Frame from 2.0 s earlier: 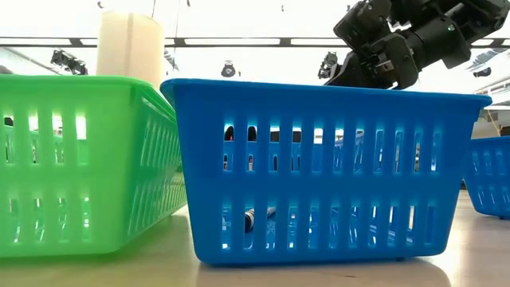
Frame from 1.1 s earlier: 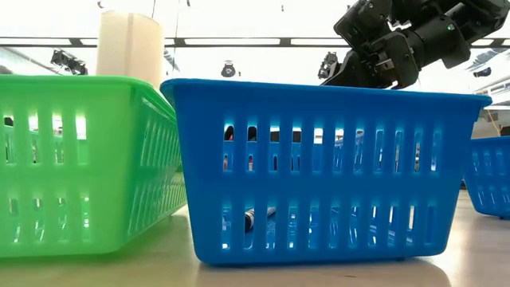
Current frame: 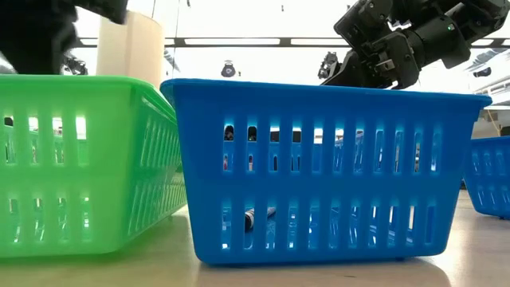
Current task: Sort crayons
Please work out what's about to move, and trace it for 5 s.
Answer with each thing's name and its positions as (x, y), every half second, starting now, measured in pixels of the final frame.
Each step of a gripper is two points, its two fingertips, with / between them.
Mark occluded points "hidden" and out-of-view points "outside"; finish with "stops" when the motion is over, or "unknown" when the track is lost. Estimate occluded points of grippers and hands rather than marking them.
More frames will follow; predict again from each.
robot's left gripper: (62, 109)/(57, 109) (149, 128)/(147, 130) (209, 153)/(209, 154) (233, 159)/(232, 160) (238, 175)/(236, 177) (233, 191)/(230, 194) (226, 195)/(226, 195) (195, 141)/(195, 141) (101, 111)/(101, 110) outside outside
robot's right gripper: (306, 100)/(303, 101) (308, 104)/(305, 104) (314, 128)/(312, 126) (316, 132)/(314, 130) (322, 140)/(320, 138) (322, 140)/(320, 138) (322, 140)/(320, 138) (322, 140)/(320, 138) (322, 137)/(320, 135) (319, 130)/(317, 129) (319, 130)/(317, 129)

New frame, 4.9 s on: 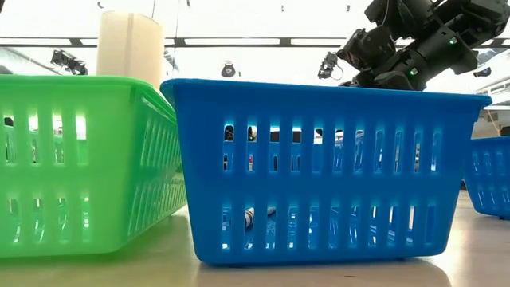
robot's left gripper: outside outside (34, 121)/(36, 120) (160, 132)/(161, 132) (213, 160)/(215, 161) (239, 154)/(240, 154) (240, 180)/(239, 181) (228, 194)/(227, 195) (221, 163)/(221, 163) (161, 120)/(161, 120) (57, 89)/(57, 88)
robot's right gripper: (319, 130)/(317, 129) (319, 130)/(317, 129) (318, 129)/(316, 128) (321, 132)/(318, 131) (322, 134)/(319, 132) (321, 136)/(319, 134) (323, 139)/(321, 137) (323, 139)/(321, 137) (324, 139)/(321, 138) (324, 138)/(321, 137) (321, 135)/(319, 134)

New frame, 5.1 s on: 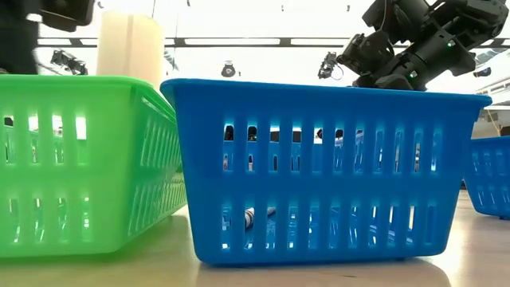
robot's left gripper: (26, 82)/(26, 81) outside outside outside (28, 127)/(34, 123) (124, 136)/(128, 133) (208, 160)/(211, 162) (237, 171)/(239, 174) (249, 166)/(248, 168) (242, 195)/(240, 196) (231, 181)/(230, 181)
robot's right gripper: (321, 135)/(319, 134) (321, 133)/(318, 132) (320, 133)/(318, 132) (321, 133)/(318, 133) (320, 133)/(318, 132) (321, 134)/(319, 133) (323, 139)/(321, 137) (329, 145)/(327, 143) stops

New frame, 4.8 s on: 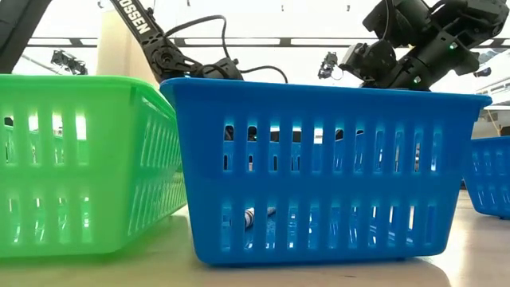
robot's left gripper: (237, 191)/(237, 192) (216, 141)/(216, 141) (146, 110)/(146, 110) outside outside outside (77, 94)/(77, 88) (135, 104)/(137, 104) (128, 109)/(130, 111) (118, 109)/(117, 111) (137, 109)/(137, 110)
robot's right gripper: (328, 143)/(326, 141) (329, 145)/(327, 142) (328, 142)/(325, 141) (327, 141)/(324, 140) (327, 141)/(324, 140) (325, 138)/(322, 137) (315, 136)/(314, 136) (297, 155)/(297, 155) (260, 172)/(261, 171) (260, 195)/(262, 192) (257, 192)/(257, 191)

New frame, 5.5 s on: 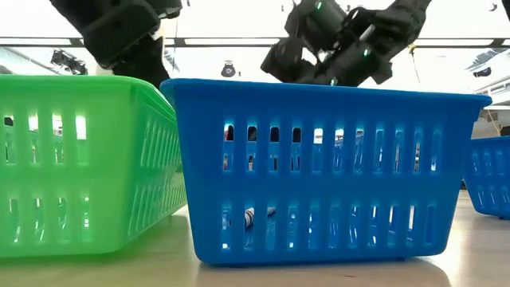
gray crayon: hidden hidden hidden hidden (165, 81) (46, 49) hidden hidden hidden hidden hidden
robot's left gripper: (178, 105)/(182, 106) (204, 94)/(206, 93) (206, 93)/(207, 92) (207, 92)/(207, 92) (144, 76)/(143, 74) (5, 34)/(2, 31) outside outside outside outside outside
robot's right gripper: (247, 144)/(247, 144) (235, 98)/(234, 99) (232, 91)/(231, 92) (240, 96)/(238, 98) (271, 113)/(269, 113) (275, 125)/(274, 124) (275, 125)/(274, 124) (275, 125)/(273, 123) (279, 130)/(276, 128) (284, 137)/(280, 136) (284, 140)/(282, 138)

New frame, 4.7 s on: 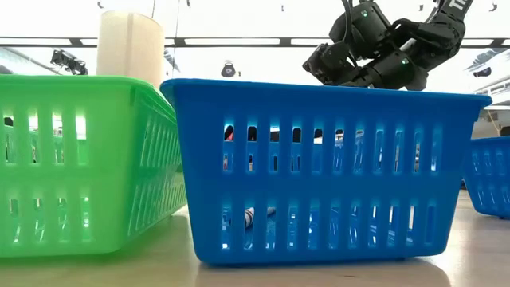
robot's left gripper: outside outside (49, 112)/(47, 114) (66, 109)/(64, 111) (67, 108)/(64, 111) (125, 80)/(117, 90) (139, 39)/(130, 53) (139, 53)/(125, 64) (127, 51)/(116, 56) (111, 63)/(96, 63) (114, 52)/(98, 49)
robot's right gripper: (283, 136)/(280, 135) (292, 152)/(290, 150) (300, 162)/(300, 158) (309, 167)/(312, 164) (338, 173)/(338, 171) (395, 172)/(398, 172) (410, 174)/(414, 172) (414, 172)/(422, 170) (435, 196)/(446, 192) (436, 198)/(438, 197) (418, 175)/(420, 175)

